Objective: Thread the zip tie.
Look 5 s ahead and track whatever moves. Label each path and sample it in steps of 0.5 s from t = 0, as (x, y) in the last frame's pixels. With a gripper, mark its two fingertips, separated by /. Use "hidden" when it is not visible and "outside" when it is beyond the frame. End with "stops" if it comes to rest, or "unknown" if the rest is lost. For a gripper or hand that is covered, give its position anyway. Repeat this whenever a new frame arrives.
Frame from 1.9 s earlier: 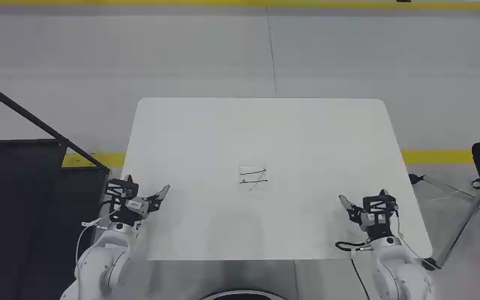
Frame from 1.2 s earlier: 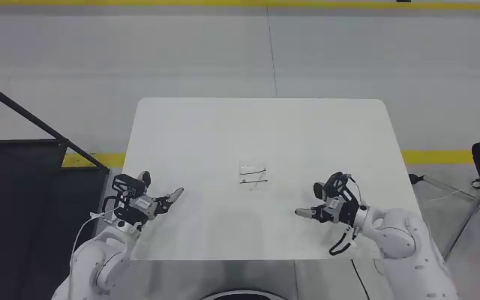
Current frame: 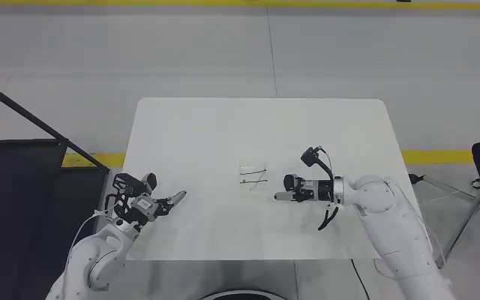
black zip tie: (253, 181) (253, 181) (253, 181) (253, 181) (253, 181) (253, 181) (253, 181) (256, 180) (262, 191) (263, 198) (259, 204)
robot's left gripper: (150, 175)/(186, 194) (153, 176)/(188, 196) (155, 177)/(187, 195) (155, 177)/(187, 195) (155, 177)/(187, 195) (155, 177)/(187, 195) (155, 177)/(187, 195) (155, 177)/(187, 195) (177, 172)/(198, 206) (186, 172)/(200, 211) (198, 169)/(209, 204)
robot's right gripper: (276, 197)/(285, 182) (273, 191)/(284, 181) (263, 182)/(280, 180) (263, 180)/(272, 180) (263, 180)/(270, 180) (264, 179)/(268, 179) (263, 179)/(266, 179) (267, 177)/(267, 177) (273, 187)/(273, 187) (274, 194)/(274, 194) (270, 199)/(270, 199)

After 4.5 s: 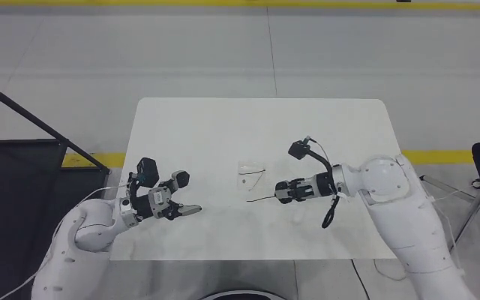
black zip tie: (263, 198) (259, 204) (241, 202) (239, 203) (236, 204) (233, 205) (233, 206) (233, 206) (232, 203) (230, 200) (229, 197)
robot's left gripper: (186, 172)/(200, 211) (198, 169)/(209, 204) (220, 174)/(222, 212) (224, 178)/(226, 217) (234, 187)/(235, 216) (240, 194)/(241, 209) (241, 200)/(241, 203) (242, 200)/(242, 203) (242, 198)/(242, 205) (242, 202)/(242, 202) (236, 190)/(236, 190)
robot's right gripper: (274, 194)/(274, 194) (270, 199)/(270, 199) (251, 194)/(251, 194) (248, 195)/(248, 195) (243, 196)/(243, 196) (241, 197)/(242, 197) (241, 197)/(241, 197) (241, 198)/(241, 198) (241, 199)/(241, 198) (240, 199)/(241, 199) (237, 201)/(250, 177)

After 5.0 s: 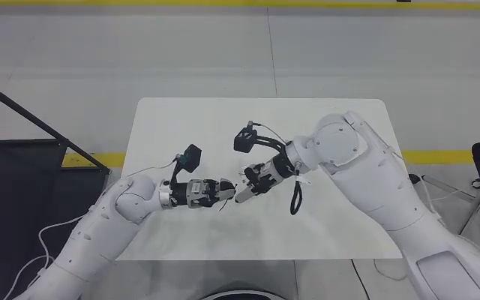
black zip tie: (229, 197) (224, 186) (219, 173) (218, 164) (220, 164) (221, 164) (222, 165) (222, 165) (221, 165) (221, 166) (217, 158)
robot's left gripper: (236, 190)/(236, 190) (226, 170)/(226, 170) (224, 159)/(224, 160) (220, 152)/(220, 153) (223, 152)/(223, 153) (224, 153)/(224, 154) (225, 154)/(225, 154) (224, 154)/(224, 154) (224, 153)/(224, 154) (223, 153)/(223, 154) (217, 144)/(218, 144)
robot's right gripper: (237, 201)/(250, 177) (248, 196)/(259, 165) (242, 199)/(253, 168) (233, 197)/(245, 167) (221, 188)/(229, 174) (219, 183)/(223, 177) (221, 180)/(221, 179) (221, 180)/(221, 180) (221, 181)/(221, 180) (220, 181)/(220, 181) (225, 186)/(234, 170)

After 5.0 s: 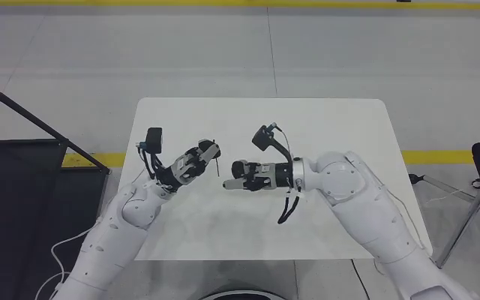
black zip tie: (217, 158) (220, 160) (221, 160) (222, 163) (223, 164) (224, 165) (224, 166) (223, 166) (221, 164) (216, 166) (217, 166)
black zip tie: hidden (253, 172) (253, 172) (253, 172) (253, 172) (253, 172) (254, 170) (256, 168) (259, 166) (266, 171) (265, 172)
robot's left gripper: (217, 144)/(218, 144) (221, 147)/(221, 147) (222, 148)/(222, 148) (224, 151)/(224, 152) (225, 152)/(225, 153) (226, 153)/(226, 154) (227, 155)/(227, 155) (227, 155)/(227, 155) (223, 152)/(223, 153) (217, 154)/(217, 154) (219, 154)/(219, 155)
robot's right gripper: (225, 186)/(234, 170) (246, 201)/(263, 180) (245, 188)/(273, 176) (254, 173)/(274, 172) (258, 170)/(272, 170) (260, 169)/(270, 170) (261, 169)/(267, 169) (264, 167)/(264, 167) (269, 163)/(269, 163) (277, 169)/(277, 169) (275, 170)/(275, 170)

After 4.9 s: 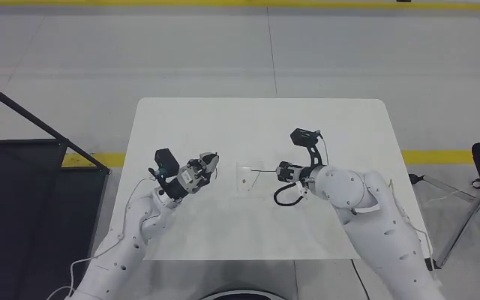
black zip tie: (217, 166) (220, 169) (223, 172) stops
black zip tie: (266, 171) (261, 175) (256, 179) (254, 181) (257, 180) (253, 178) (249, 175) (246, 174) stops
robot's left gripper: (218, 154)/(218, 154) (223, 160)/(224, 160) (227, 163)/(228, 163) stops
robot's right gripper: (277, 169)/(277, 169) (270, 171)/(270, 171) (268, 181)/(268, 181) (268, 179)/(268, 179) (270, 179)/(271, 179) (273, 181)/(273, 181) (265, 180)/(266, 180) (260, 174)/(260, 174) stops

